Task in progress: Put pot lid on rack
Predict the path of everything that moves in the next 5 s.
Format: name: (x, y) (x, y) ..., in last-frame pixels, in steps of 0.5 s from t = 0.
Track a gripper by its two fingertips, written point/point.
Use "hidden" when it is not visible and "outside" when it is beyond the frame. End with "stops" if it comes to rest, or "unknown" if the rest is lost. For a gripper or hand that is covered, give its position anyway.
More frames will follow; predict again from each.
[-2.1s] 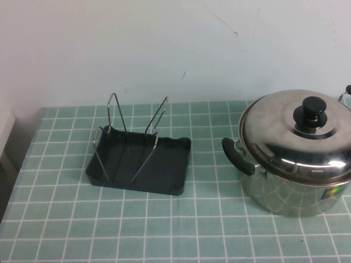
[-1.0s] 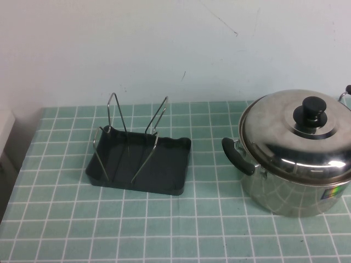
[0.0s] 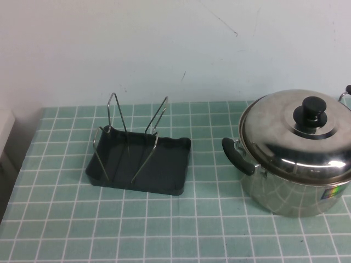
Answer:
steel pot lid with black knob: (303, 135) (303, 135) (303, 135) (303, 135) (303, 135) (303, 135) (304, 135) (312, 108) (302, 76) (177, 93) (169, 65)
robot's left gripper: outside outside outside outside (17, 84)/(17, 84) (26, 91)/(26, 91) (35, 97)/(35, 97) (43, 96)/(44, 96) (76, 122)/(47, 94) (87, 134)/(53, 101) (83, 127)/(40, 93)
robot's right gripper: outside outside outside (350, 87)/(350, 87) (295, 113)/(326, 97) (296, 116)/(323, 103) (300, 112)/(318, 103) (315, 90)/(335, 80) (341, 40)/outside (246, 44)/(268, 5) outside

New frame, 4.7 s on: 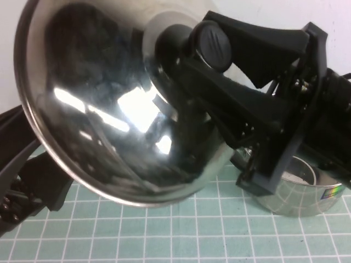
steel pot lid with black knob: (133, 88) (193, 50) (152, 108) (131, 123) (110, 137) (101, 98) (117, 69) (126, 76) (137, 95) (146, 101) (149, 110)
black lid rack with wire holders: hidden (139, 155) hidden hidden (139, 155) (139, 155) (139, 155) (139, 155) (139, 155) (143, 156) (150, 156)
robot's left gripper: (88, 135)/(53, 102) (82, 125)/(40, 94) (77, 121)/(49, 98) (73, 119)/(58, 106) (68, 115)/(66, 114) (61, 43)/(60, 41) (123, 11)/(124, 10) (133, 45)/(134, 44) (148, 76)/(149, 75) (163, 82)/(165, 82) (165, 89)/(166, 89)
robot's right gripper: (206, 51)/(227, 13) outside (186, 56)/(205, 31) (146, 64)/(164, 35) (143, 69)/(163, 35) outside outside outside outside stops

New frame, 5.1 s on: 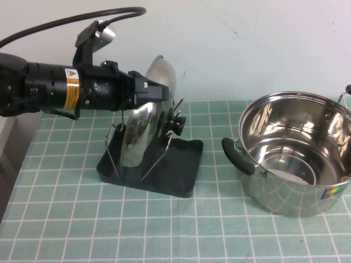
steel pot lid with black knob: (149, 112) (144, 121) stops
robot's left gripper: (165, 93)/(167, 93) (160, 95)/(170, 93) (150, 86)/(174, 86) (128, 34)/(158, 44) outside outside (42, 129)/(43, 129) (64, 189)/(64, 189) (72, 199)/(72, 199) (26, 171)/(26, 171) outside

